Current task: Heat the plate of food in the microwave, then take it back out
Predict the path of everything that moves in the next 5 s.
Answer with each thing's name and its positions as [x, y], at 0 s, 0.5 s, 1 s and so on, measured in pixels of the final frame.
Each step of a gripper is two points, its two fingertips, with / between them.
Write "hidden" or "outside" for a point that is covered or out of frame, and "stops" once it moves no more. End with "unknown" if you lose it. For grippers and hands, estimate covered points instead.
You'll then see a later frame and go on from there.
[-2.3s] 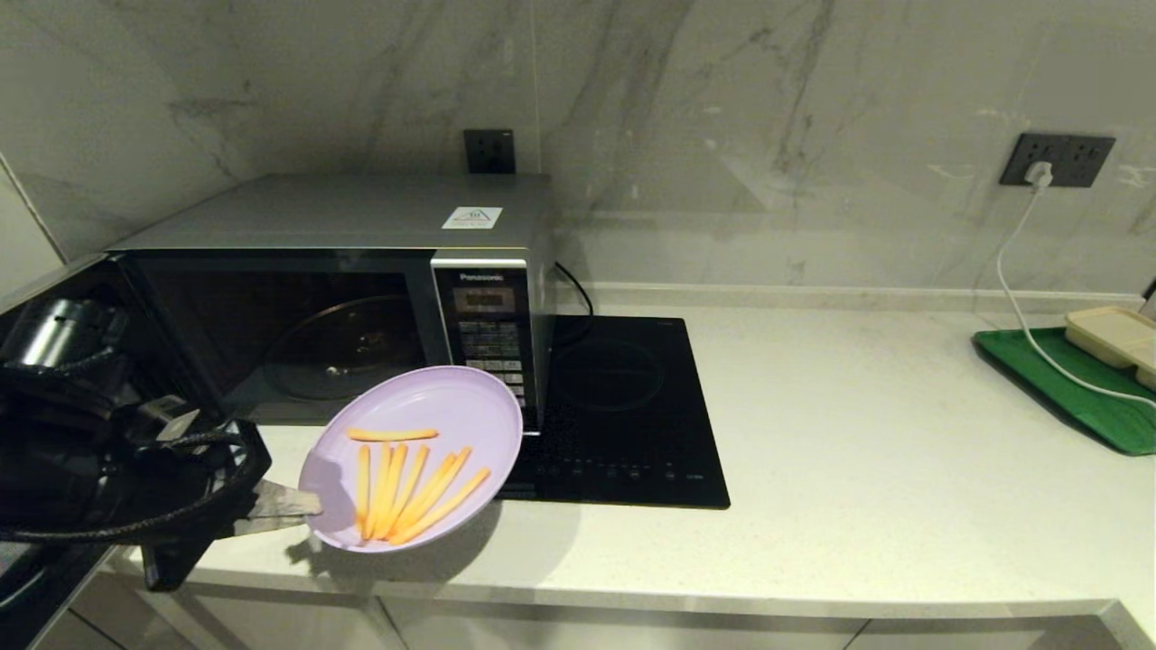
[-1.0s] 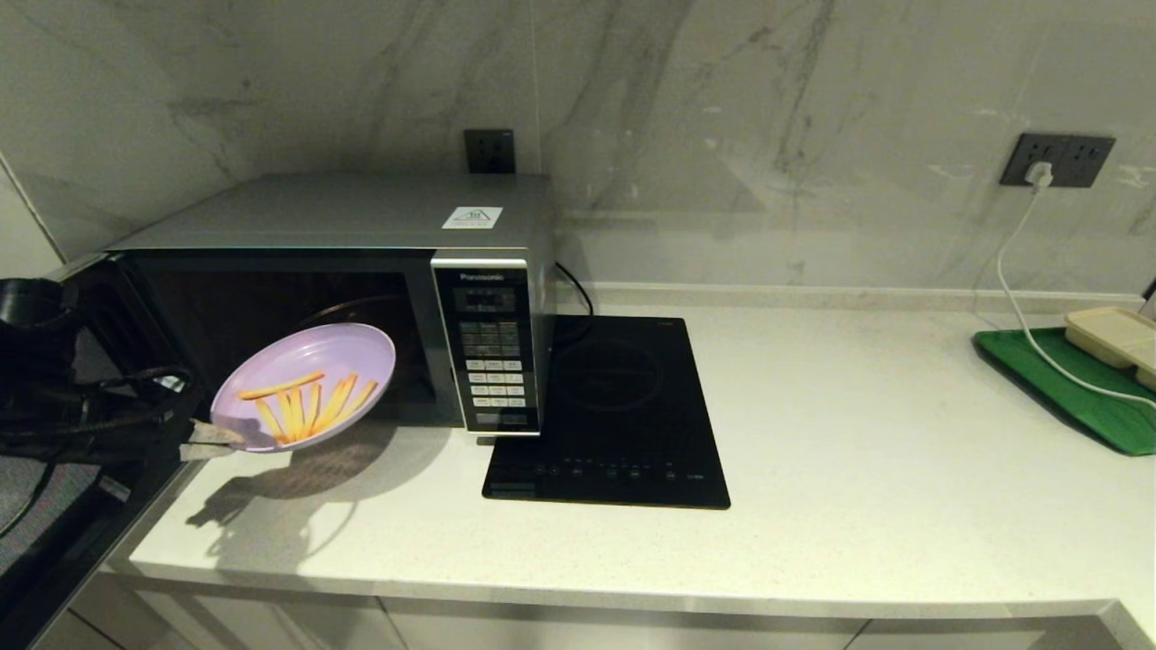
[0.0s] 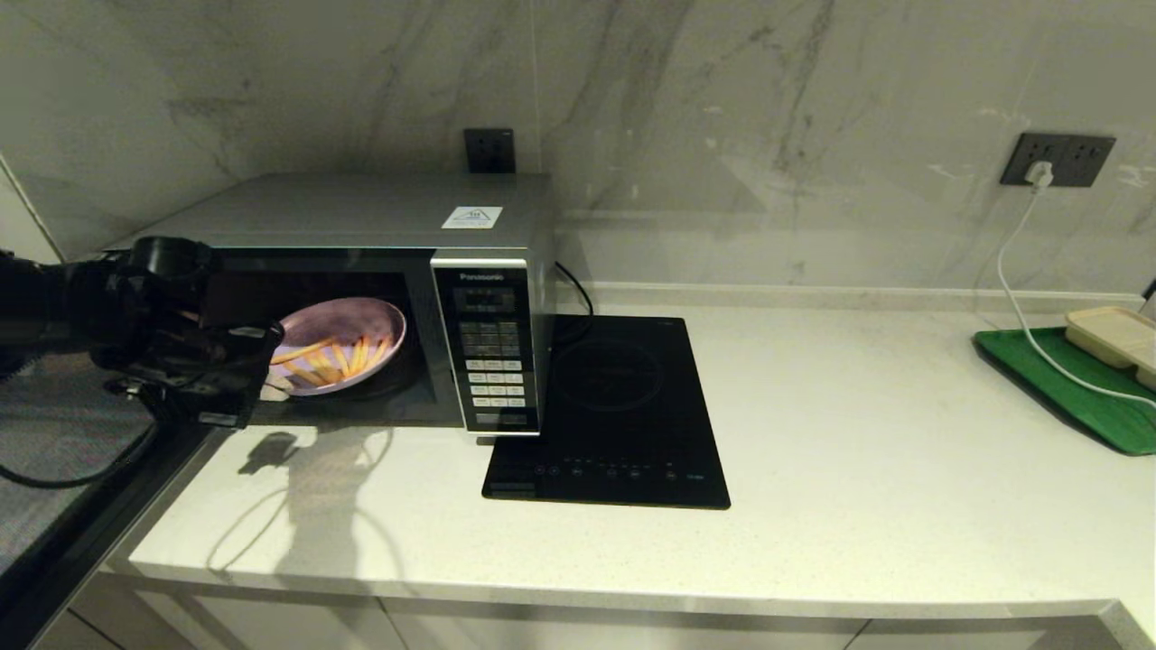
robot's left gripper: [292, 387]/[293, 384] [319, 374]/[320, 371] [323, 383]/[324, 380] [320, 384]/[321, 381] [308, 386]/[318, 358] [292, 403]/[314, 347] [265, 454]/[319, 373] [126, 472]/[221, 428] [27, 310]/[31, 308] outside outside

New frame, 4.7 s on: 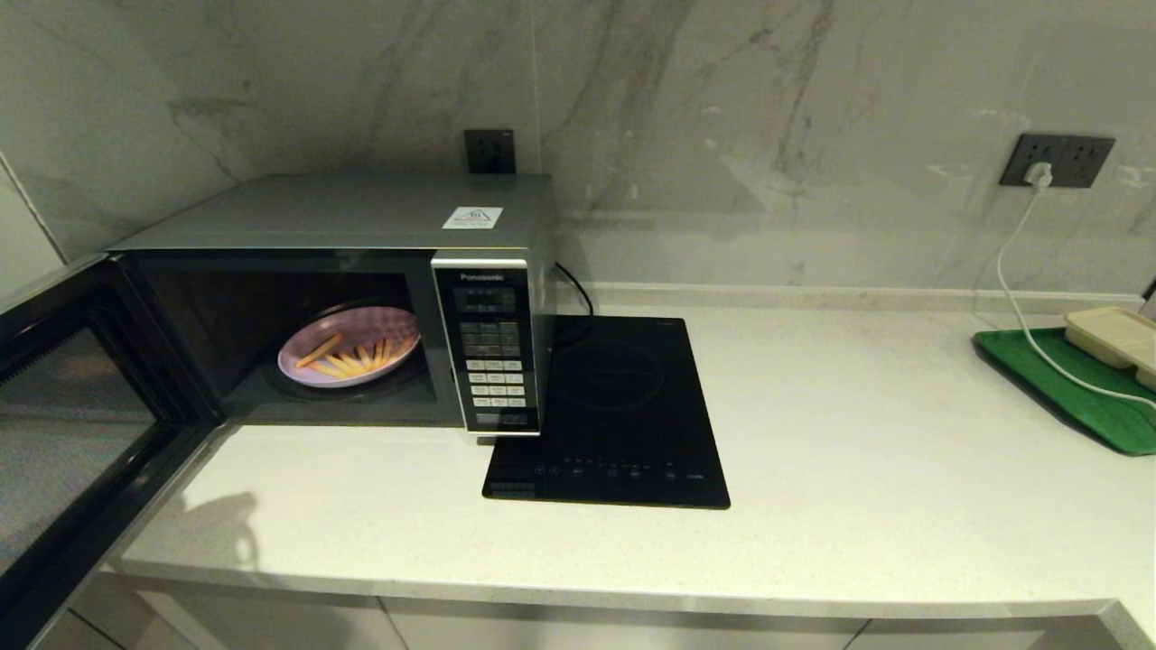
dark glass microwave door: [76, 451] [76, 451] [76, 451] [230, 431] [274, 359] [278, 348] stops
robot's left gripper: outside outside outside [99, 336]/[103, 334] [229, 286]/[232, 284] [288, 348]/[291, 346] [387, 430]/[390, 429] [504, 405]/[506, 405] [511, 438]/[513, 439] [506, 455]/[508, 456] [500, 442]/[502, 443]

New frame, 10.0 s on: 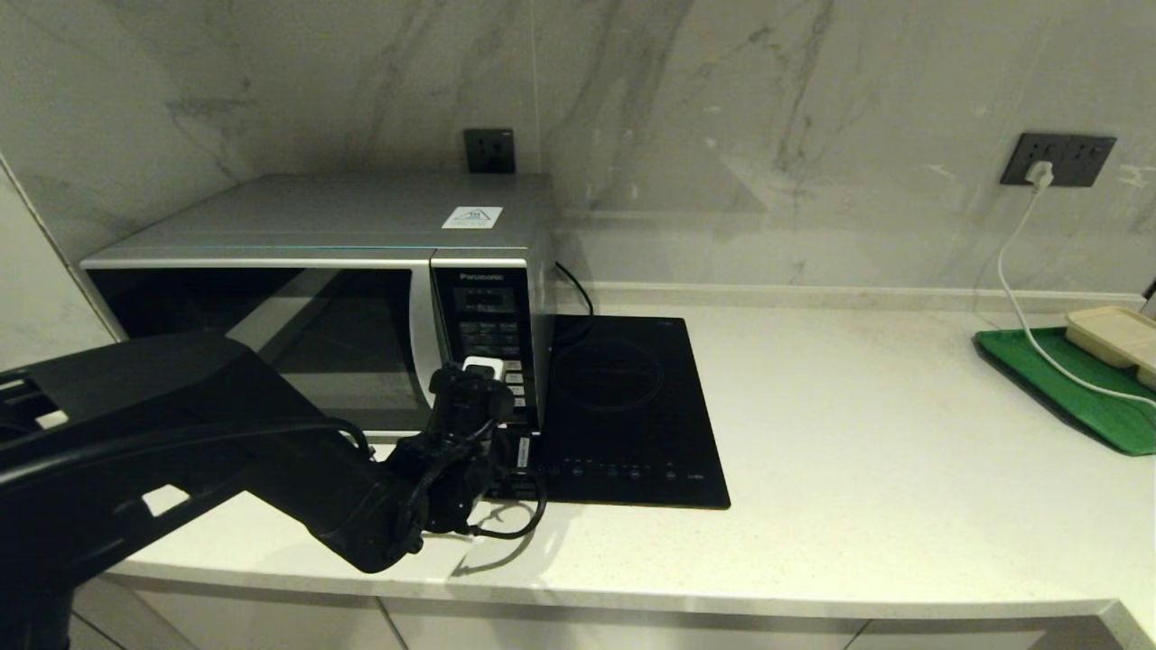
robot's left gripper: [501, 426]/[503, 426] [499, 428]/[500, 428] [500, 426]/[502, 427] [501, 426]/[503, 426] [503, 428]/[505, 428] [507, 427]/[509, 427] [509, 422]/[511, 422] [508, 425]/[510, 425] [507, 424]/[509, 424] [490, 450]/[492, 450] [415, 522]/[418, 522]

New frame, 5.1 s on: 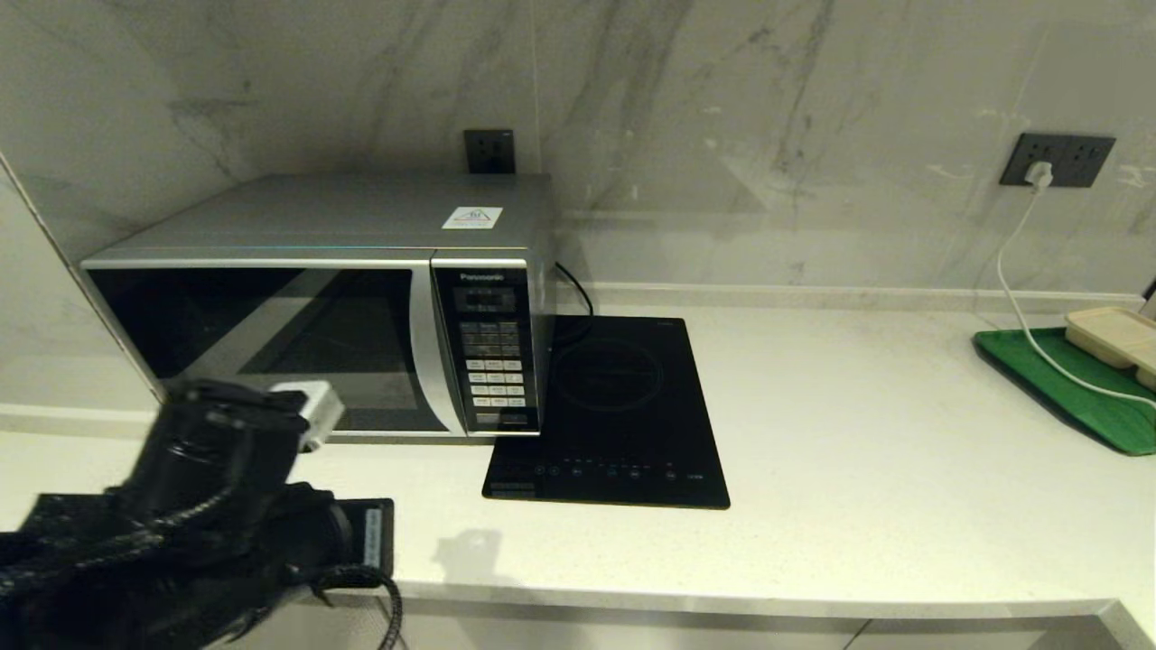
robot's left gripper: [378, 505]/[381, 505] [102, 455]/[106, 455] outside outside outside outside outside outside outside outside [93, 545]/[96, 546]

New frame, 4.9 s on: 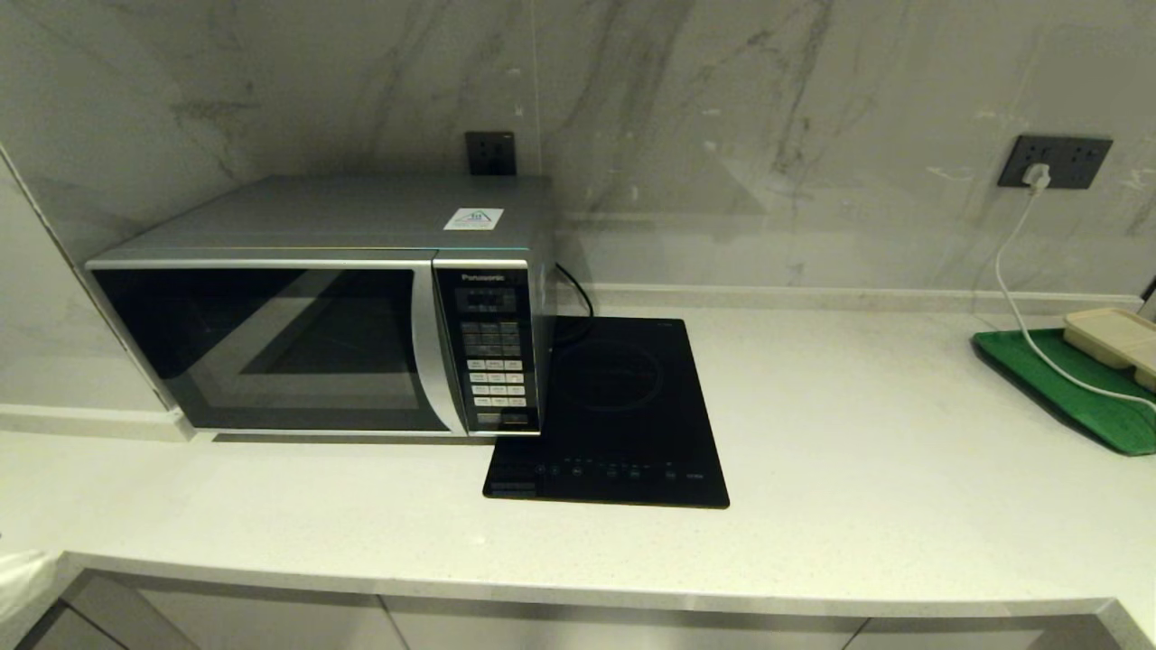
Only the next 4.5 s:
robot's left gripper: [61, 553]/[64, 554] [243, 500]/[245, 500] [289, 461]/[307, 452] [340, 428]/[361, 426] [385, 397]/[401, 422] [409, 375]/[420, 410] [420, 379]/[428, 417] [435, 377]/[440, 414] [448, 377]/[449, 416] [458, 385]/[456, 423]

